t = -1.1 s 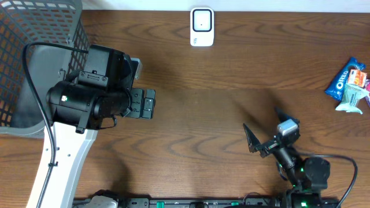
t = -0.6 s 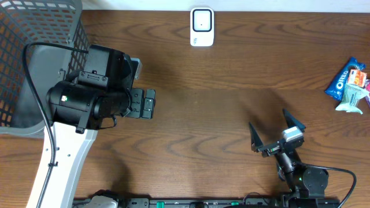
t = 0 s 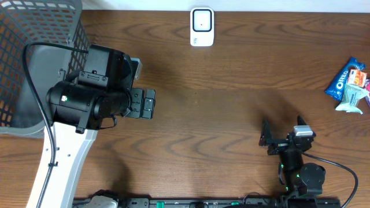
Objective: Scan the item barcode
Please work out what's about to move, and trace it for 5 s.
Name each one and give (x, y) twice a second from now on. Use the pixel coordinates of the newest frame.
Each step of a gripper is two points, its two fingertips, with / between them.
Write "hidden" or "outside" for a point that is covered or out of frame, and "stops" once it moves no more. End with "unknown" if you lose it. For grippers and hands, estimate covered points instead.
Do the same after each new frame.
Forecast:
left gripper: (92, 92)/(149, 103) (92, 92)/(149, 103) (92, 92)/(149, 103) (92, 92)/(149, 103) (92, 92)/(149, 103) (96, 98)/(147, 111) (99, 111)/(141, 126) (89, 118)/(128, 124) (82, 115)/(121, 115) (84, 115)/(120, 115) (82, 120)/(114, 114)

